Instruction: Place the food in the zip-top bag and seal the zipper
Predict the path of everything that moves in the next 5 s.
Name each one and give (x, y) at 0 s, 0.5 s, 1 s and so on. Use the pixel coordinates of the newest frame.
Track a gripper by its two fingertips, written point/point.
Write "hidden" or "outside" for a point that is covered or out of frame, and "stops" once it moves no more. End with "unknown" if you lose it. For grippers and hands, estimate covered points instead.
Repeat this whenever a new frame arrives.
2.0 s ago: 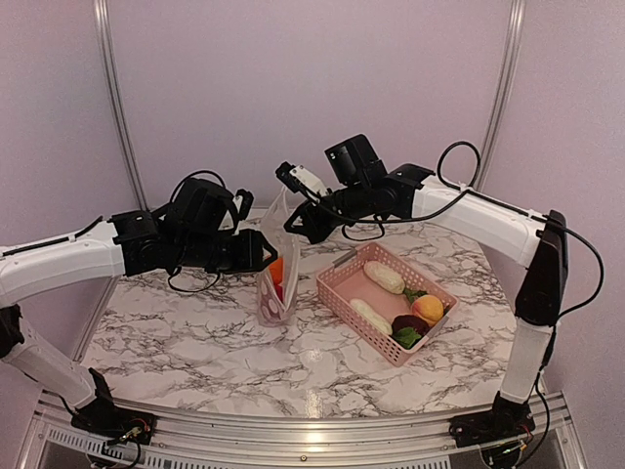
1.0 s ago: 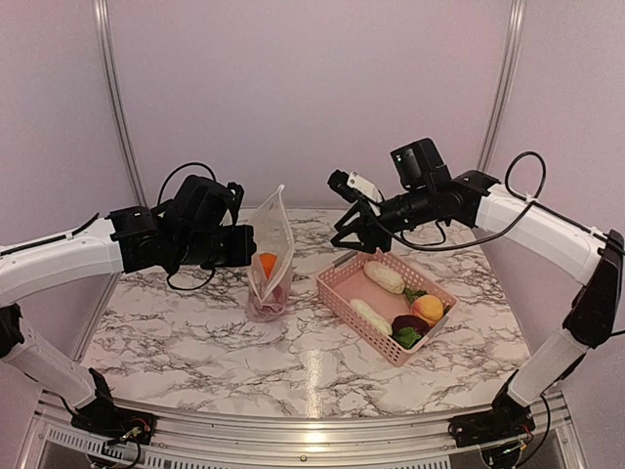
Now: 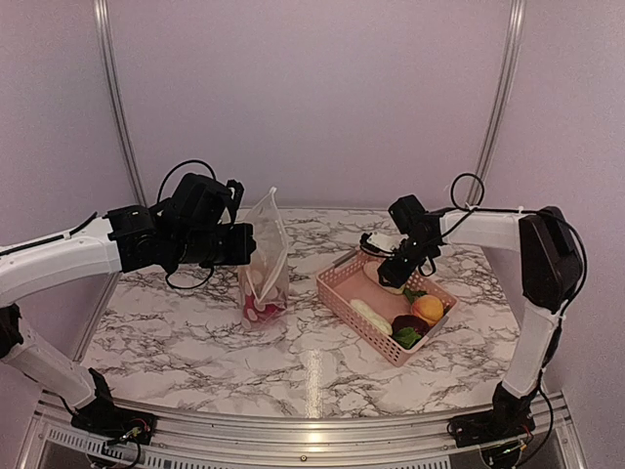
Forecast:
clear zip-top bag with polka dots: (264, 265) (263, 266) (264, 265) (265, 265) (267, 267) (266, 266) (261, 262) (247, 271) (253, 264) (256, 266) (254, 272)
wrinkled white radish with green leaves: (390, 280) (388, 279) (389, 240) (349, 207) (299, 198) (269, 199) (257, 205) (260, 222) (262, 253) (256, 237) (256, 263)
small orange fruit: hidden hidden hidden hidden hidden hidden (250, 276) (223, 290) hidden (240, 284) (238, 286)
robot's left gripper: (254, 246)/(254, 246) (253, 247)/(254, 247) (253, 246)/(253, 246) (254, 245)/(254, 245) (256, 244)/(257, 244) (260, 237)/(260, 237) (247, 224)/(247, 223) (236, 229)/(236, 229) (235, 236)/(235, 236) (245, 242)/(246, 242) (241, 246)/(242, 246)
robot's right gripper: (382, 283)/(393, 270) (382, 284)/(393, 271) (383, 251)/(392, 241) (358, 205)/(362, 194) (297, 210)/(297, 200) (265, 193)/(266, 187) (261, 208)/(263, 202) (262, 226)/(267, 220) (261, 255)/(269, 248) (254, 238)/(264, 235) (249, 244)/(266, 238)

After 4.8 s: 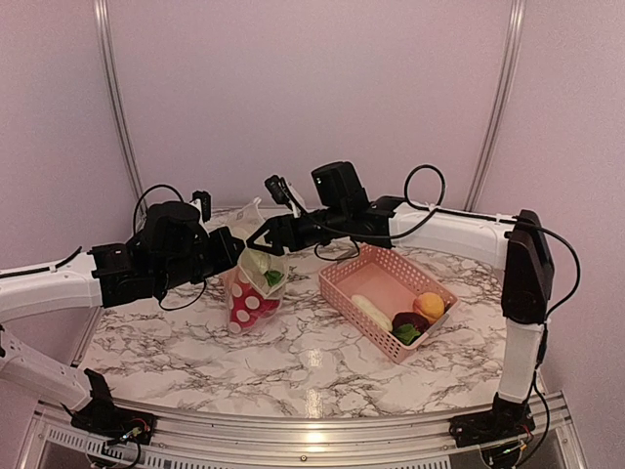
clear zip-top bag with polka dots: (255, 270) (252, 277) (247, 267) (266, 291) (268, 292) (267, 292) (267, 292) (269, 293) stops
wrinkled white radish with green leaves: (258, 260) (253, 271) (254, 271) (275, 293) (276, 294) (276, 295) (277, 295) (277, 296) (278, 297) (280, 298) (282, 300)
yellow-orange peach: (428, 308) (428, 308) (428, 308) (428, 308) (428, 308) (428, 308) (428, 308) (427, 304) (416, 281) (374, 251) (324, 239)
robot's left gripper: (243, 245)/(243, 245) (238, 246)/(239, 246) (239, 236)/(239, 235) (252, 267)/(253, 267) (256, 265)/(257, 265) (258, 264)/(259, 264) (258, 264)/(259, 264) (258, 268)/(259, 268) (259, 267)/(259, 267) (265, 266)/(266, 266) (269, 265)/(270, 265)
robot's right gripper: (248, 244)/(266, 240) (272, 223)/(287, 212) (355, 207)/(371, 186) (385, 254)/(394, 231) (404, 283)/(411, 261) (422, 300)/(429, 279) (425, 312)/(434, 288) (425, 319)/(433, 297) (413, 291)/(422, 272) (372, 260)/(379, 241) (322, 253)/(322, 230)

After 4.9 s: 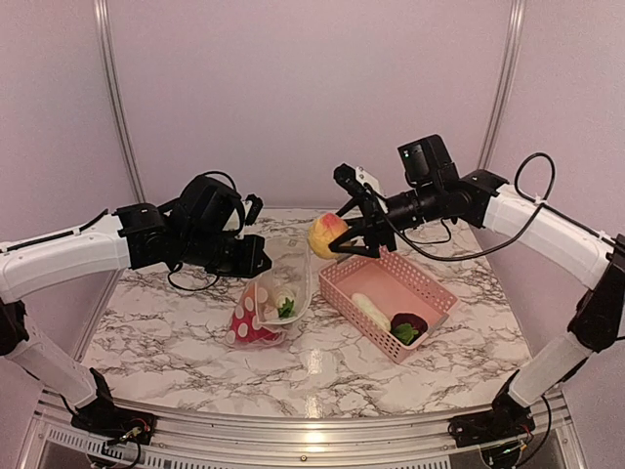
clear zip-top bag with polka dots: (272, 295) (274, 296) (272, 292) (271, 293) (271, 293) (268, 291) (265, 293) (261, 293) stops
wrinkled white radish with green leaves: (282, 300) (284, 301) (282, 299) (282, 300) (281, 300) (279, 300) (273, 304) stops
yellow-orange peach: (328, 236) (294, 260) (289, 250) (269, 277) (257, 294) (256, 294) (254, 296) (252, 295) (254, 288) (255, 291) (256, 294)
robot's left gripper: (269, 265)/(269, 265) (270, 267)/(271, 267) (269, 265)/(269, 265) (269, 265)/(270, 265) (269, 265)/(269, 265) (264, 266)/(265, 266) (261, 268)/(261, 268) (239, 264)/(253, 264) (234, 262)/(235, 262) stops
robot's right gripper: (330, 248)/(332, 225) (298, 271)/(297, 249) (289, 260)/(294, 239) (285, 275)/(295, 249) (292, 283)/(294, 257) (304, 310)/(294, 281) (299, 300)/(298, 295) (283, 292)/(283, 292) (285, 286)/(284, 286) (287, 305)/(281, 287) (351, 255)/(351, 236)

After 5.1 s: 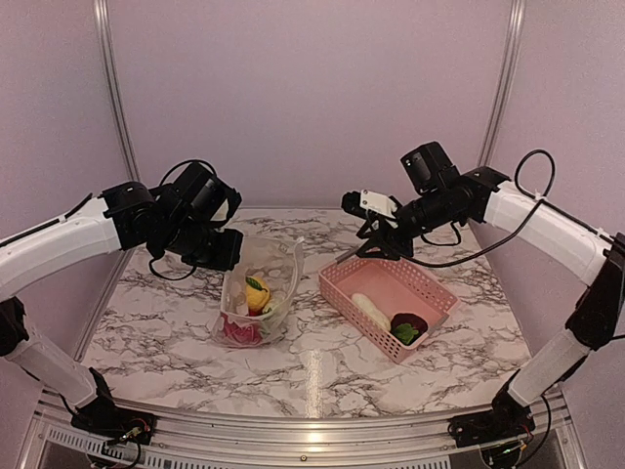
clear zip-top bag with polka dots: (258, 290) (258, 291) (256, 292) (256, 292) (256, 292) (259, 292) (267, 295) (273, 289) (270, 287) stops
wrinkled white radish with green leaves: (270, 304) (270, 305) (269, 307) (269, 307) (269, 307) (270, 308) (275, 312) (283, 307) stops
smooth white radish with green leaves: (380, 319) (380, 319) (380, 319) (382, 305) (385, 278) (375, 239) (316, 215) (281, 203) (270, 228) (275, 249) (278, 255)
robot's left gripper: (237, 259)/(237, 259) (236, 261)/(236, 261) (232, 264)/(232, 264) (232, 264)/(232, 264) (232, 264)/(233, 264) (238, 263)/(238, 263) (252, 264)/(252, 264) (263, 250)/(263, 250) (256, 250)/(256, 250) (249, 251)/(250, 250) (249, 251)/(249, 251)
robot's right gripper: (359, 254)/(360, 237) (368, 280)/(374, 269) (358, 305)/(368, 295) (358, 299)/(366, 292) (359, 256)/(367, 248) (351, 212)/(357, 203) (292, 182)/(298, 172) (263, 171)/(270, 166) (249, 199)/(256, 195) (260, 221)/(267, 216) (266, 230)/(276, 226)

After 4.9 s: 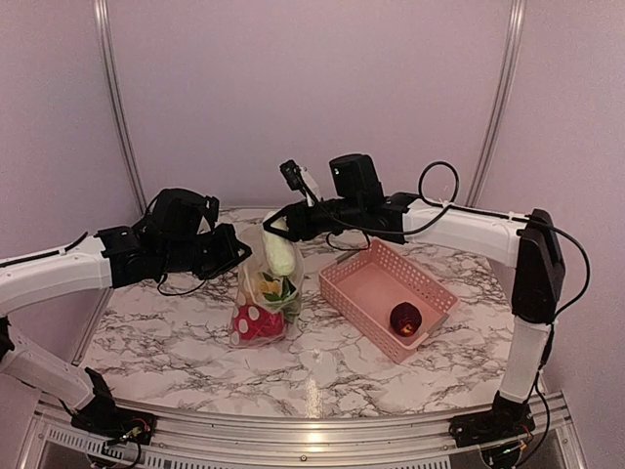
clear zip-top bag with polka dots: (267, 285) (267, 286) (265, 289) (263, 292) (257, 288) (240, 281) (236, 282) (240, 288) stops
yellow-orange peach: (262, 287) (261, 288) (259, 291) (257, 293) (250, 290) (235, 279) (233, 279) (239, 286) stops
smooth white radish with green leaves: (278, 254) (276, 264) (276, 270) (276, 277) (268, 277) (251, 281) (250, 287) (258, 295) stops
robot's left gripper: (249, 252)/(249, 251) (247, 251)/(248, 251) (252, 253)/(252, 253) (255, 258)/(255, 258) (241, 267)/(252, 265) (223, 231)/(223, 231) (231, 260)/(231, 260) stops
robot's right gripper: (265, 226)/(275, 222) (261, 232)/(281, 220) (301, 274)/(293, 244) (306, 313)/(294, 292) (285, 288)/(285, 288) (282, 289)/(280, 285) (293, 288)/(288, 268) (385, 278)/(385, 256) (402, 309)/(401, 277) (402, 324)/(402, 293) (402, 330)/(402, 301)

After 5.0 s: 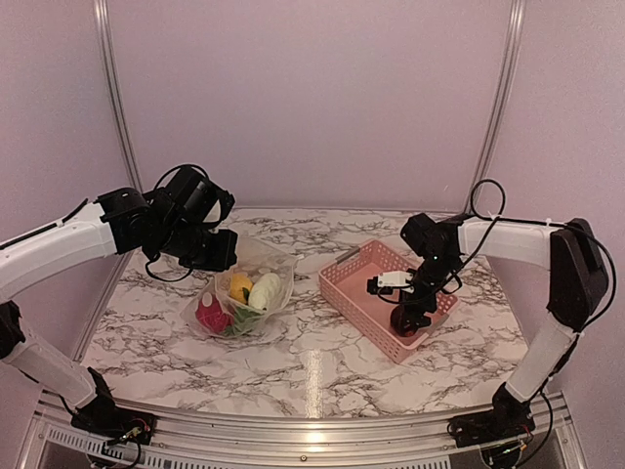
dark red apple: (405, 320) (408, 323) (411, 323) (415, 323) (415, 322) (413, 317) (407, 301) (357, 263) (293, 258) (265, 270) (263, 278)
robot's right gripper: (402, 330)/(403, 302) (401, 328)/(402, 308) (396, 310)/(398, 293) (411, 317)/(409, 290) (415, 325)/(411, 300) (416, 333)/(412, 309) (405, 310)/(403, 289) (354, 278)/(352, 254) (291, 267)/(289, 241) (272, 293)/(270, 265) (265, 296)/(264, 263)

